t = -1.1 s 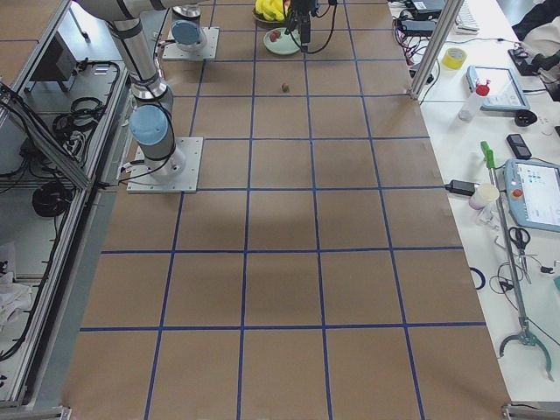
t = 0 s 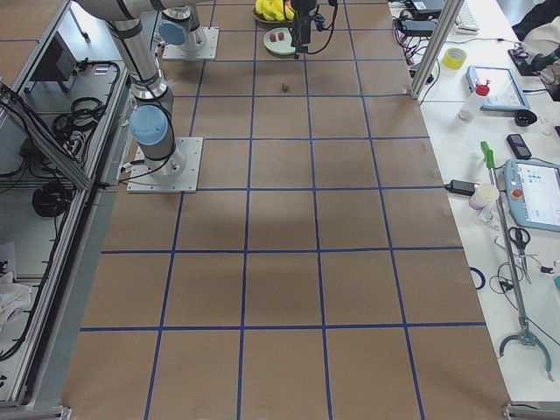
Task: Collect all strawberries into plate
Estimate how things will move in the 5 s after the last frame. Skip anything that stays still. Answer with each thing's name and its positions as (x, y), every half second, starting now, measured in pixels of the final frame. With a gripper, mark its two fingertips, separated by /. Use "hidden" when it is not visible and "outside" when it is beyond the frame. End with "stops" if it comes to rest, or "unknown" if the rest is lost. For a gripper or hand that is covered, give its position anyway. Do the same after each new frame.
red strawberry: (285, 87) (285, 87) (285, 87) (285, 87) (285, 87) (286, 87) (293, 74) (297, 59) (298, 43) (299, 31) (295, 33)
robot's left gripper: (293, 47)/(297, 58) (294, 64)/(291, 74) (293, 78)/(288, 88) (292, 83)/(287, 93) (291, 85)/(287, 93) (289, 88)/(287, 92) (295, 80)/(293, 83) (303, 48)/(302, 52) (300, 31)/(299, 34) (298, 29)/(297, 34) (300, 18)/(298, 28)

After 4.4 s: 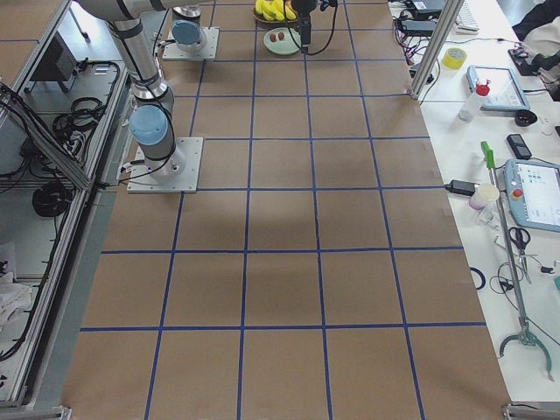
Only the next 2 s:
robot's left gripper: (298, 30)/(297, 34) (299, 21)/(297, 30) outside/(305, 6) outside outside

